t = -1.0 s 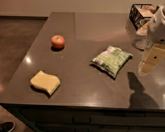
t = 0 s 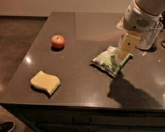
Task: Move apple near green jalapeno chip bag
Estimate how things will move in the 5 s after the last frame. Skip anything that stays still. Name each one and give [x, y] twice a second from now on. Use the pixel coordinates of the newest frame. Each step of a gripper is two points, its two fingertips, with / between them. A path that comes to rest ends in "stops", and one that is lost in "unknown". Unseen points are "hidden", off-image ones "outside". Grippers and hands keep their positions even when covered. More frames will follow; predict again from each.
red apple: [58, 42] [58, 42] [58, 42] [58, 42] [58, 42] [58, 42] [58, 42] [59, 41] [65, 39] [77, 39] [86, 41]
robot gripper: [118, 61]/[118, 27] [98, 56]/[101, 28] [77, 51]/[84, 28] [60, 48]/[71, 30] [55, 48]/[67, 34] [53, 49]/[64, 36] [52, 50]/[63, 39] [55, 48]/[63, 40] [63, 45]/[69, 38] [74, 45]/[80, 38] [82, 47]/[88, 39]

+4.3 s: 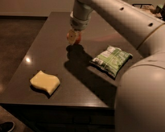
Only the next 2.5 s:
red apple: [74, 38] [83, 40] [91, 42] [97, 44] [97, 45] [96, 46]
robot gripper: [71, 44]/[77, 37] [80, 46]/[85, 39] [88, 48]/[94, 41] [93, 50]/[99, 42] [93, 52]/[99, 44] [92, 53]/[99, 45]

